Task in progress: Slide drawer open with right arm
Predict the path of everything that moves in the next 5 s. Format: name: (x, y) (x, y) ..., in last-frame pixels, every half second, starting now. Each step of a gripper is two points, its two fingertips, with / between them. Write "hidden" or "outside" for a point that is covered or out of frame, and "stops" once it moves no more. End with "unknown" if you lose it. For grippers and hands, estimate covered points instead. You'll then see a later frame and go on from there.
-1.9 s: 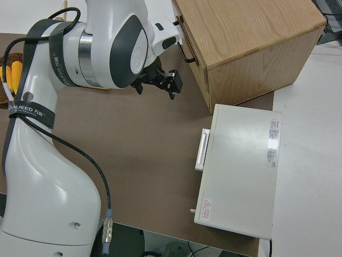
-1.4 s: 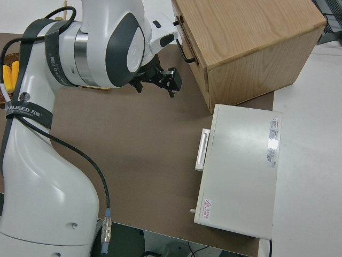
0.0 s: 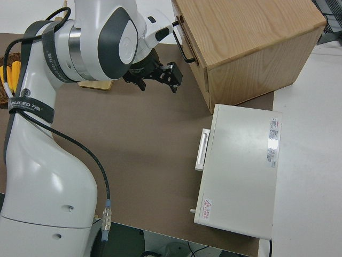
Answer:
black two-finger gripper: (175, 93)/(143, 90) (176, 87)/(147, 89) (176, 74)/(153, 83) (174, 51)/(163, 70) (174, 41)/(167, 62) (174, 31)/(171, 53) (176, 28)/(176, 50) (178, 26)/(180, 48) (179, 30)/(181, 46) (180, 36)/(181, 45) (177, 41)/(178, 46)

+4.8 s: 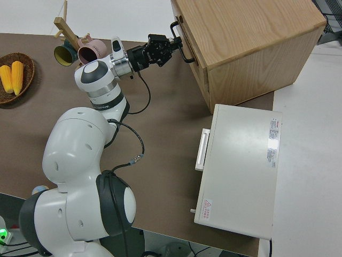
wooden drawer with black handle: (229, 31) (219, 34) (206, 39) (191, 45) (178, 50) (169, 53) (162, 55) (160, 56) stops
small green tissue pack: hidden hidden (192, 55) (183, 59) (171, 64) (161, 67) (154, 70) (151, 71) stops
black two-finger gripper: (181, 40)/(182, 44) (171, 44)/(172, 48) (157, 50)/(158, 54) (142, 56)/(143, 60) (129, 61)/(130, 65) (120, 65)/(121, 68) (112, 67)/(113, 71) (109, 67)/(111, 72) (107, 64)/(111, 72) (103, 62)/(110, 73) (98, 60)/(106, 75)

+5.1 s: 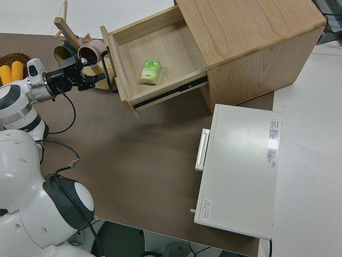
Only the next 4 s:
black two-finger gripper: (96, 59)/(105, 76) (85, 65)/(86, 79) (95, 69)/(86, 78) (115, 72)/(96, 74) (135, 74)/(107, 70) (155, 74)/(125, 70) (173, 75)/(142, 71) (182, 82)/(150, 76) (189, 87)/(157, 80)

